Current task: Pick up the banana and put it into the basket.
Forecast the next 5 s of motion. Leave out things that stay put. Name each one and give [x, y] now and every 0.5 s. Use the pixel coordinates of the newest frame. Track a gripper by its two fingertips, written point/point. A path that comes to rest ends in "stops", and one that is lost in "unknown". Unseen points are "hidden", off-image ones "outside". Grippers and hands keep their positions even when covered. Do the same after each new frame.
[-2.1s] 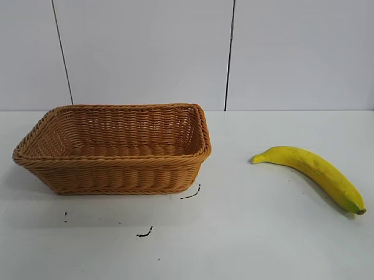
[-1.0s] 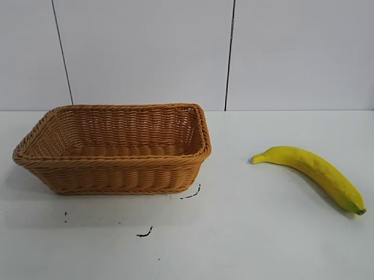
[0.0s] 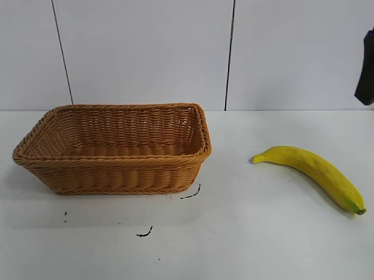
yellow banana: [316, 171] [316, 171] [316, 171] [316, 171] [316, 171] [316, 171] [315, 170] [314, 169] [307, 139] [297, 97] [243, 73]
black robot gripper: [363, 104]/[373, 100] [308, 116]/[355, 110] [308, 135]/[351, 127] [313, 149]/[351, 137] [306, 158]/[341, 142] [299, 162]/[335, 148] [301, 167]/[331, 154] [302, 172]/[326, 160] [296, 144]/[319, 133] [286, 104]/[312, 92] [233, 81]/[257, 69]

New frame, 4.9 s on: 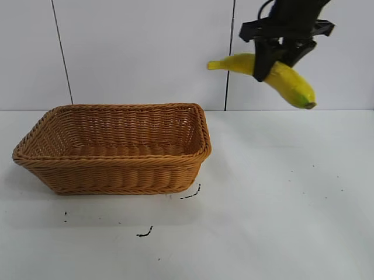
yellow banana: [270, 74] [167, 74] [113, 87] [114, 101] [116, 115] [119, 129] [123, 143] [124, 148] stops
black robot gripper: [259, 81]/[284, 69] [159, 83]/[179, 71] [101, 98]/[120, 88] [103, 115]/[122, 104] [117, 122]/[138, 112] [164, 102]/[198, 96] [212, 81]/[258, 80] [277, 82]/[330, 83] [322, 105]/[360, 106] [359, 134]/[373, 134] outside

